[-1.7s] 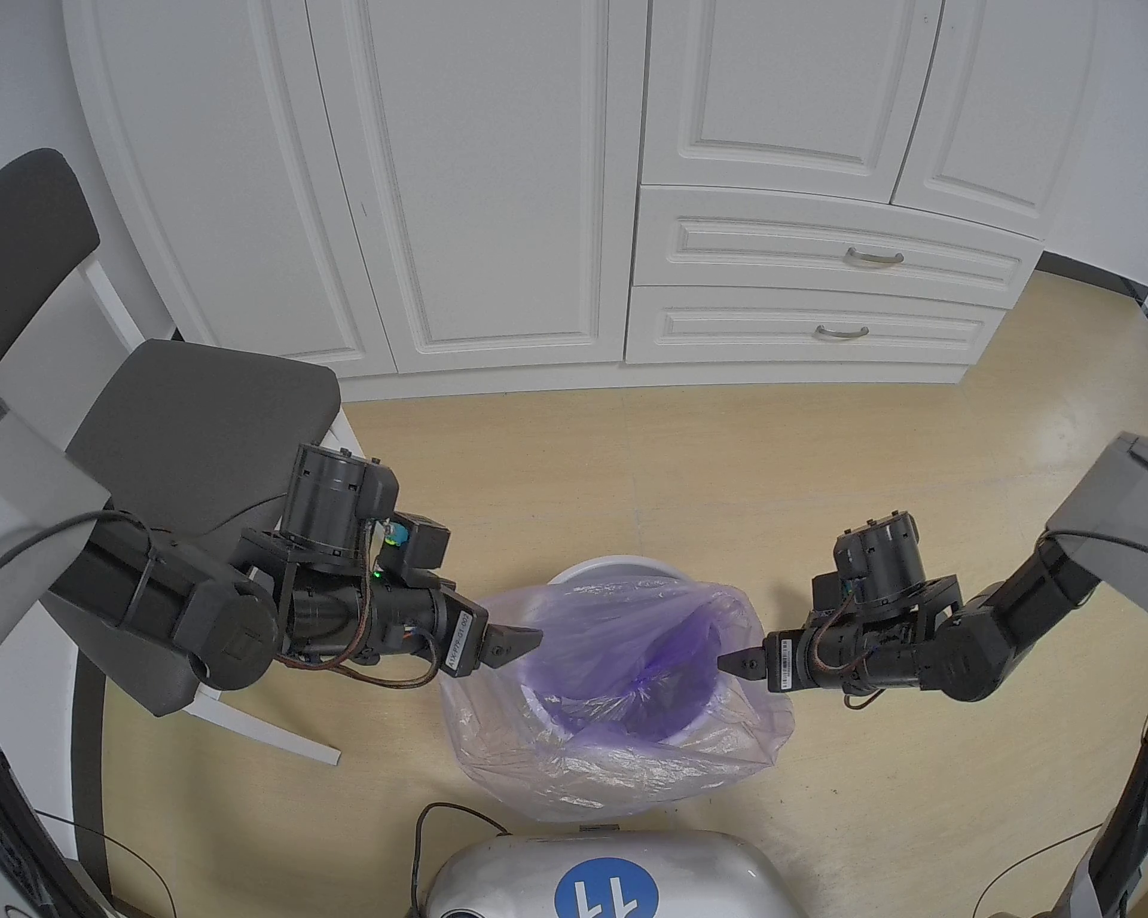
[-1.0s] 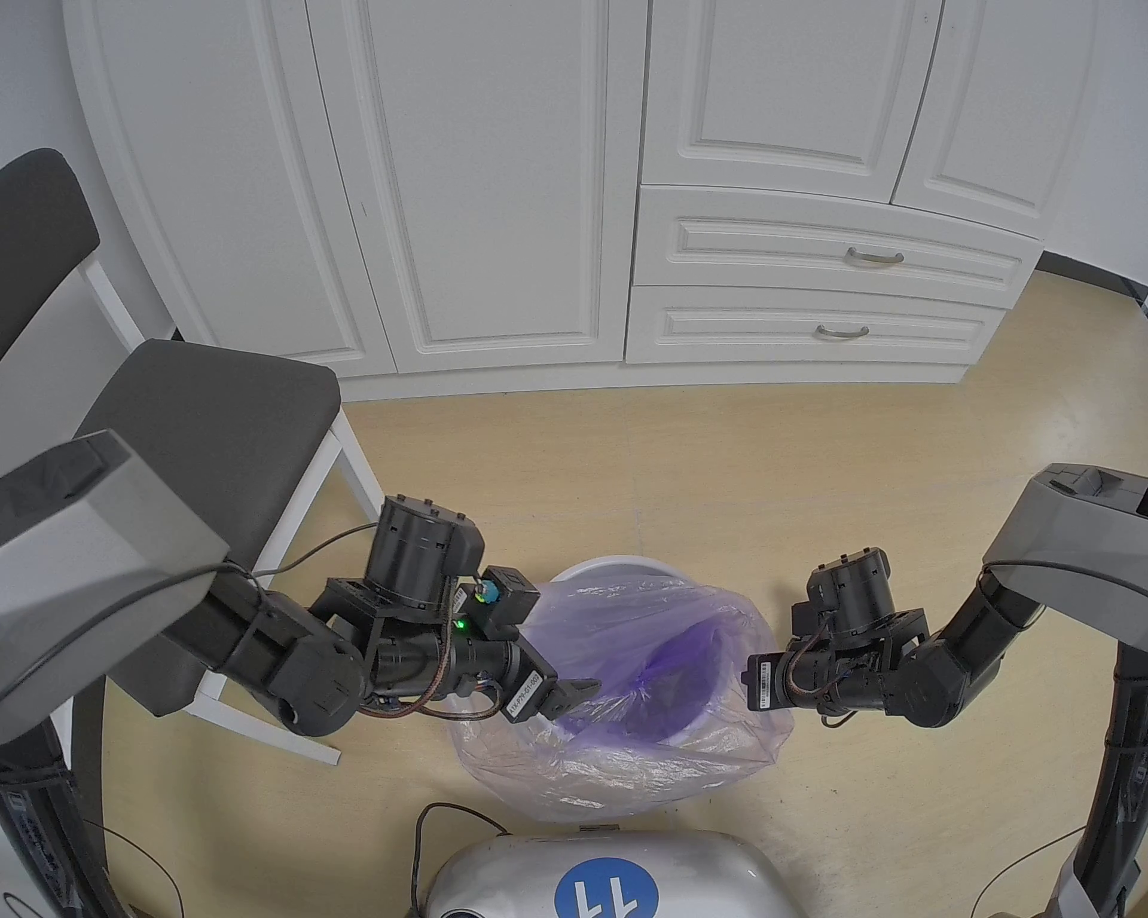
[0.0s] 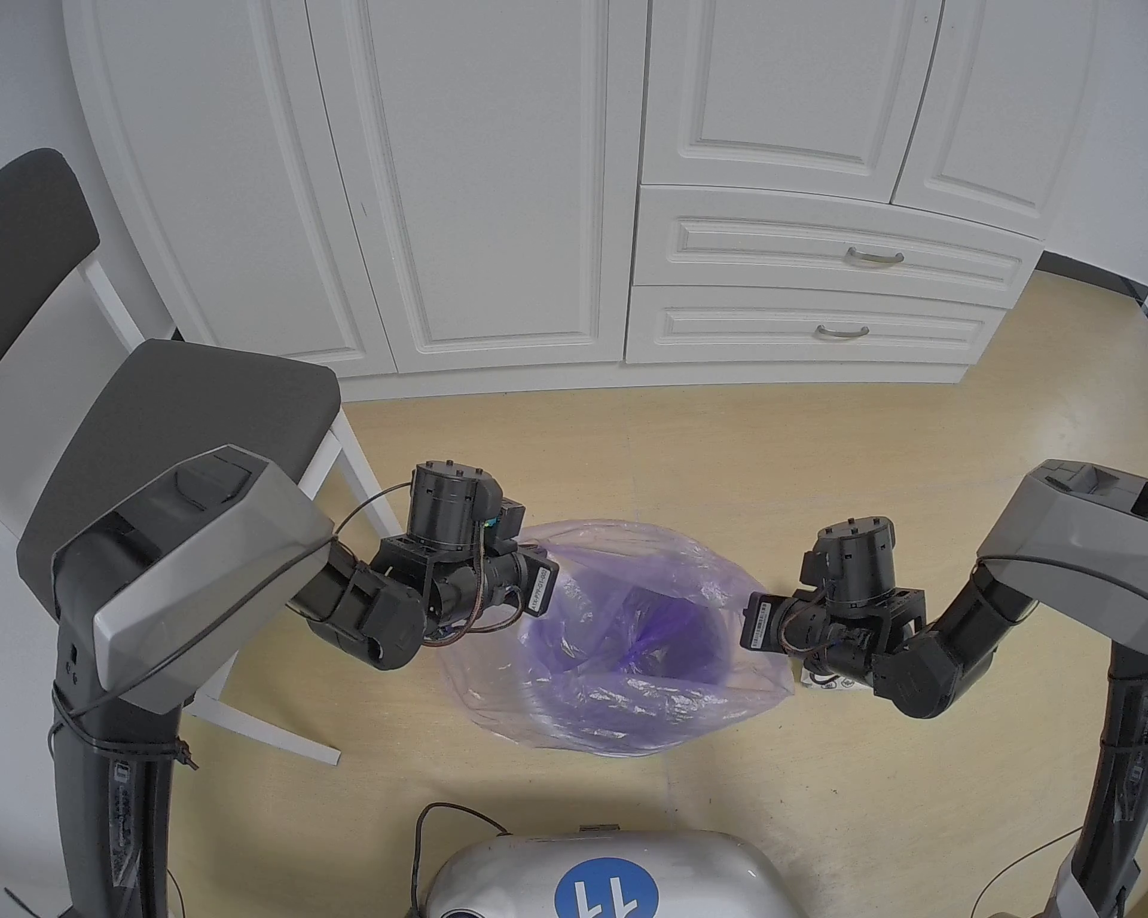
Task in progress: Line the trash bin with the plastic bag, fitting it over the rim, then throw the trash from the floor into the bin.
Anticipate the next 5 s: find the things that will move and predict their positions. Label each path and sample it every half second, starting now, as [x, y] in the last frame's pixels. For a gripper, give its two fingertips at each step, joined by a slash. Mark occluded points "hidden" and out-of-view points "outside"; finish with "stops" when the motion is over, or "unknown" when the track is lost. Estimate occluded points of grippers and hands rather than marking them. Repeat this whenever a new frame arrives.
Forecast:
robot's left gripper: [538, 558]/[542, 560] [544, 554]/[548, 554] [496, 559]/[570, 576] [465, 565]/[535, 591] [446, 543]/[516, 558] [439, 534]/[507, 540] [418, 560]/[484, 565] [406, 561]/[474, 566] [398, 540]/[475, 548] [389, 531]/[475, 543] [386, 524]/[477, 538]
robot's right gripper: [748, 610]/[752, 610] [733, 596]/[736, 597] [710, 588]/[778, 607] [732, 594]/[799, 609] [735, 572]/[798, 596] [735, 576]/[794, 603] [737, 608]/[798, 632] [745, 618]/[810, 639] [761, 666]/[834, 662] [731, 726]/[807, 702] [726, 755]/[799, 715]

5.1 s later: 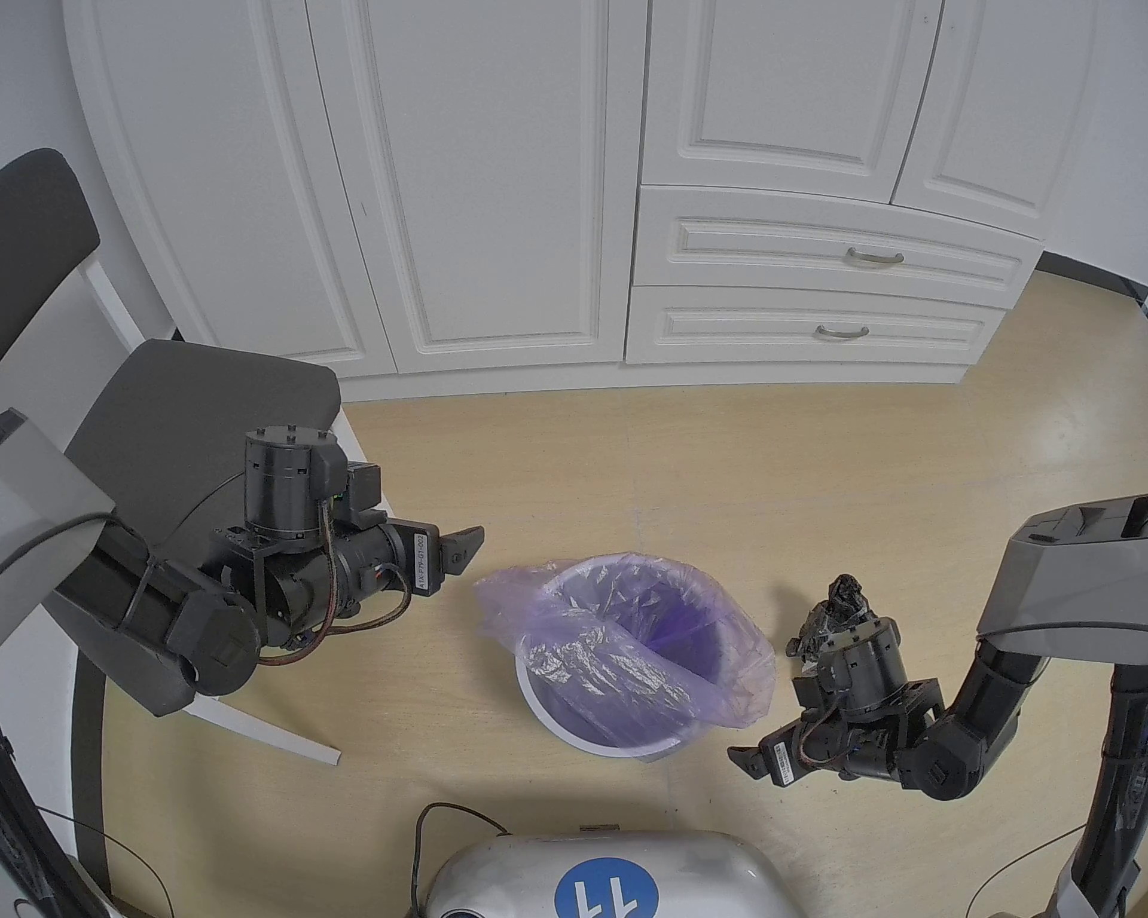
robot's left gripper: [385, 524]/[477, 538] [382, 521]/[476, 537] [389, 530]/[484, 549] [394, 536]/[492, 557] [416, 556]/[518, 580] [463, 568]/[568, 572] [529, 596]/[624, 591] [548, 639]/[636, 650] [461, 714]/[548, 747] [415, 744]/[504, 780] [394, 758]/[480, 796]
robot's right gripper: [734, 751]/[807, 710] [786, 691]/[860, 655] [811, 644]/[886, 612] [835, 601]/[911, 573] [848, 567]/[927, 552] [839, 573]/[921, 558] [840, 580]/[921, 564] [838, 595]/[919, 576] [836, 624]/[917, 597] [836, 636]/[917, 606] [836, 644]/[916, 613]

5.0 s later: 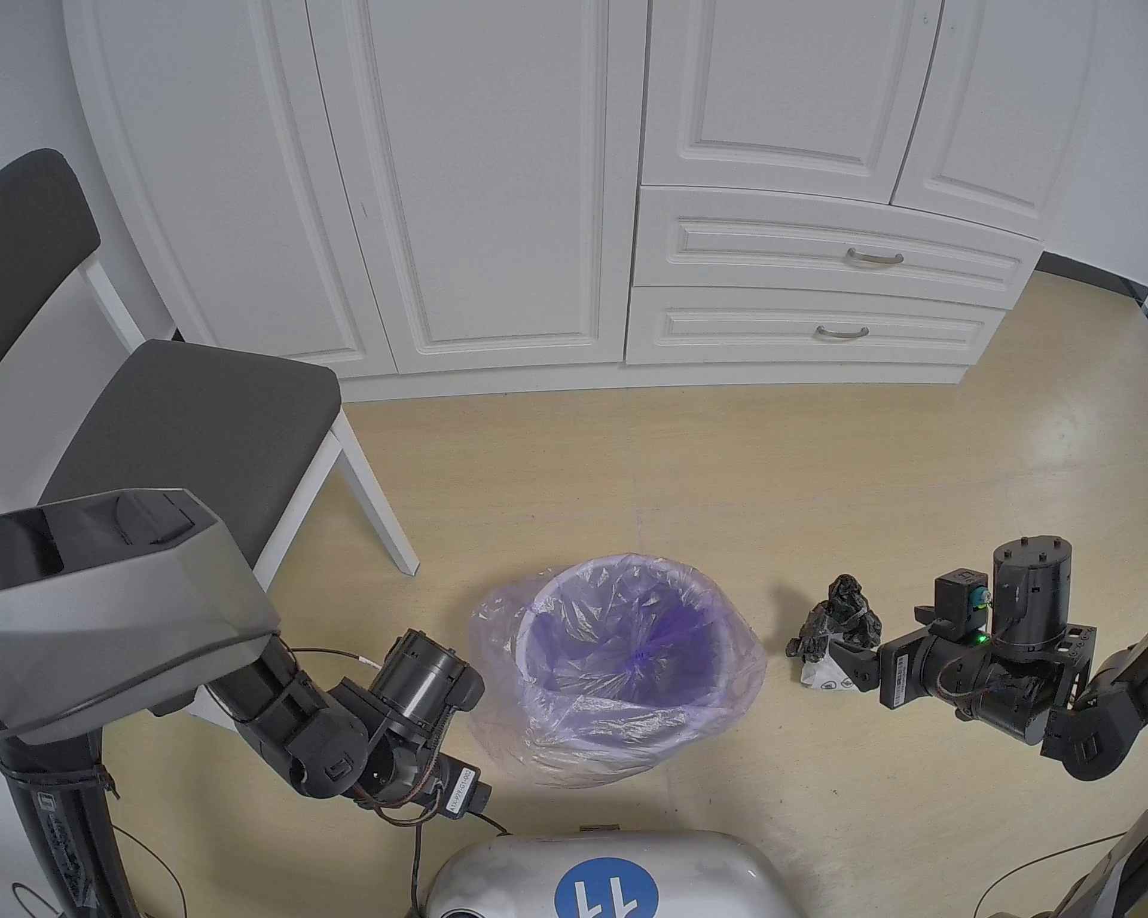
purple plastic bag: [617, 669] [615, 669] [628, 657] [631, 636] [619, 622] stops
white trash bin: [619, 656] [619, 656] [629, 649] [634, 633] [622, 622] stops
robot's left gripper: [394, 758]/[480, 796] [403, 710]/[482, 745] [441, 658]/[516, 686] [458, 609]/[532, 627] [429, 581]/[499, 594] [395, 603]/[462, 612] [365, 640]/[435, 653] [377, 602]/[460, 622] [467, 581]/[557, 609] [492, 586]/[576, 614] [459, 638]/[541, 666]
robot's right gripper: [836, 644]/[916, 613] [832, 656]/[912, 624] [838, 655]/[915, 626] [835, 651]/[913, 624] [832, 653]/[908, 626] [825, 666]/[900, 641] [828, 665]/[903, 639] [841, 648]/[917, 624] [846, 644]/[922, 620] stops

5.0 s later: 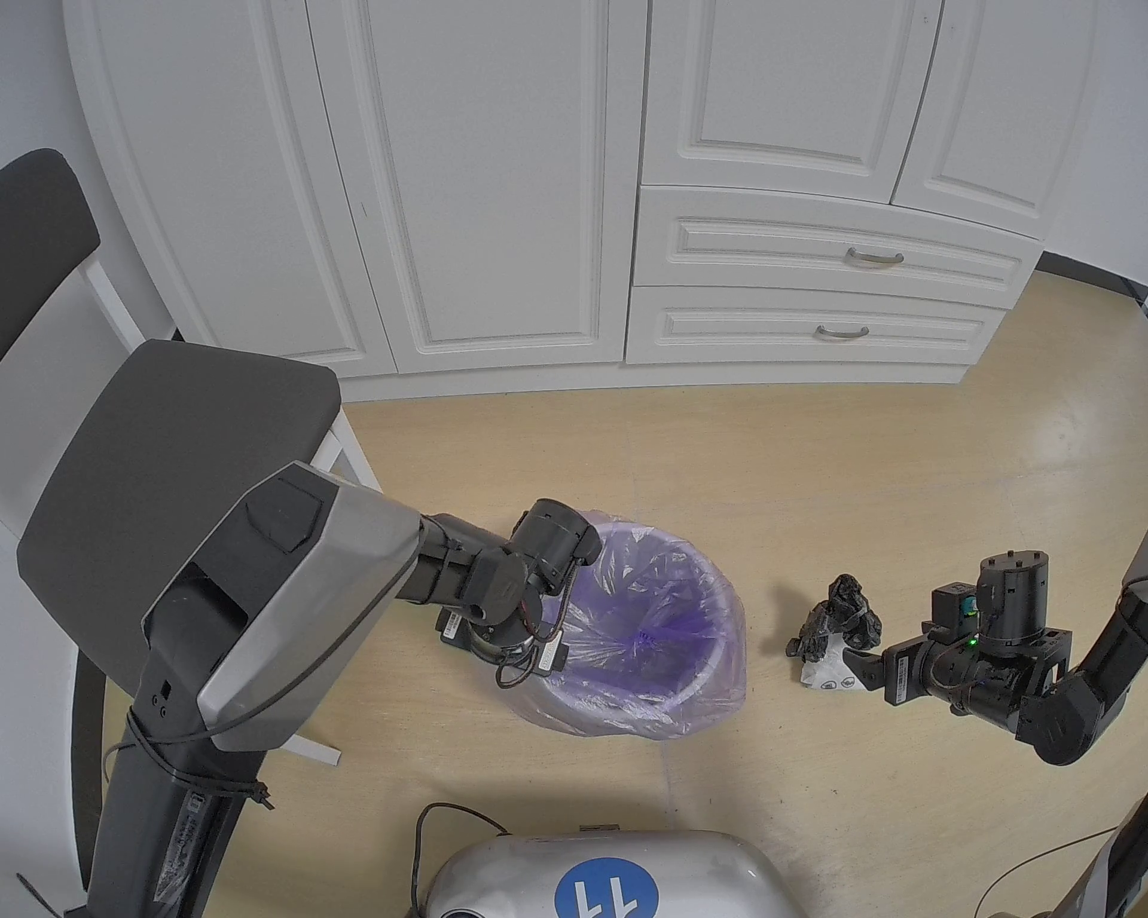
white trash bin: [619, 622] [618, 622] [616, 621] [615, 620] [618, 615] [619, 602] stops
robot's left gripper: [459, 638]/[541, 666] [459, 641]/[545, 658] [428, 657]/[517, 675] [420, 686]/[506, 704] [426, 659]/[503, 673] [433, 598]/[506, 601] [431, 614]/[500, 616] [408, 627]/[481, 634] [349, 600]/[434, 612] [325, 593]/[423, 608] [324, 595]/[431, 620]
robot's right gripper: [849, 653]/[924, 627] [845, 659]/[919, 633] [842, 663]/[916, 637] [840, 668]/[914, 641] [837, 675]/[910, 648] [834, 679]/[907, 653] [826, 673]/[898, 648] [829, 673]/[901, 648] [845, 654]/[918, 630] [860, 663]/[934, 634] [867, 631]/[941, 606]

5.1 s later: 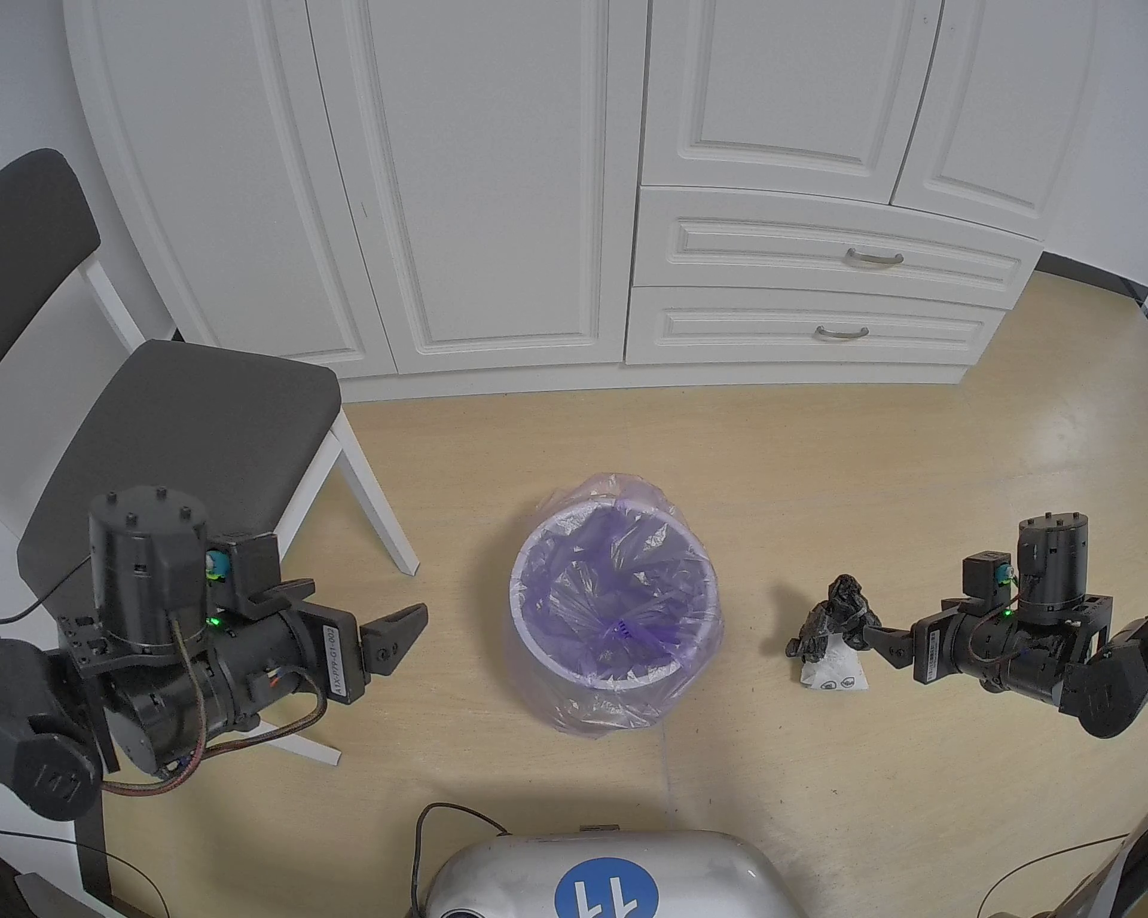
robot's left gripper: [313, 594]/[421, 618] [288, 568]/[396, 588] [292, 567]/[401, 592] [284, 556]/[394, 585] [302, 549]/[412, 576] [307, 554]/[418, 581] [308, 563]/[419, 595] stops
robot's right gripper: [870, 631]/[943, 606] [844, 622]/[921, 592] [736, 563]/[823, 545] [682, 635]/[769, 613] [638, 641]/[725, 631] [645, 618]/[726, 622] [685, 568]/[761, 582] [707, 541]/[784, 557] [736, 552]/[812, 565] [738, 575]/[808, 592] [735, 575]/[799, 603]

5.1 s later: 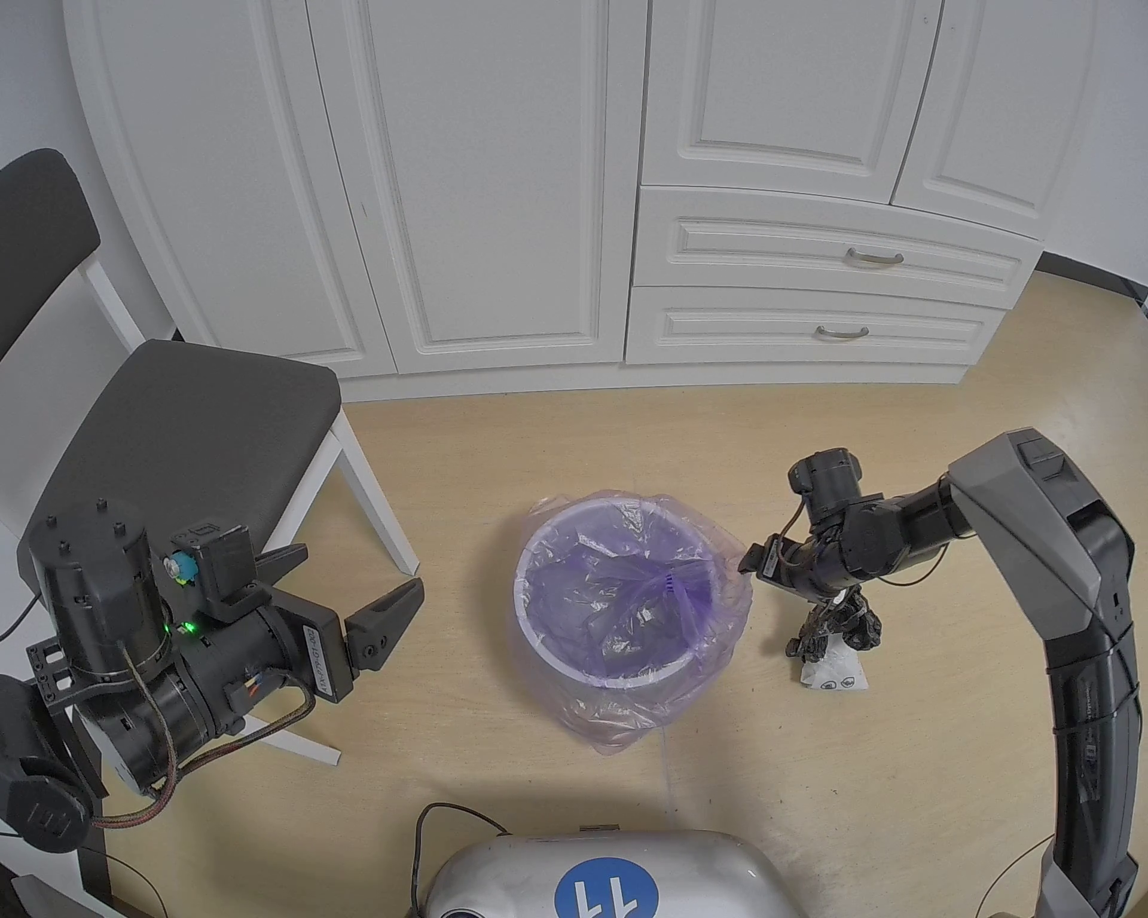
robot's right gripper: [744, 571]/[810, 597] [752, 584]/[818, 607] [728, 624]/[795, 641] [725, 607]/[788, 632] [734, 594]/[797, 621] [747, 562]/[809, 585] [675, 555]/[679, 557] [660, 574]/[664, 575] [653, 598]/[657, 599] [642, 580]/[646, 581] [623, 573]/[627, 574]

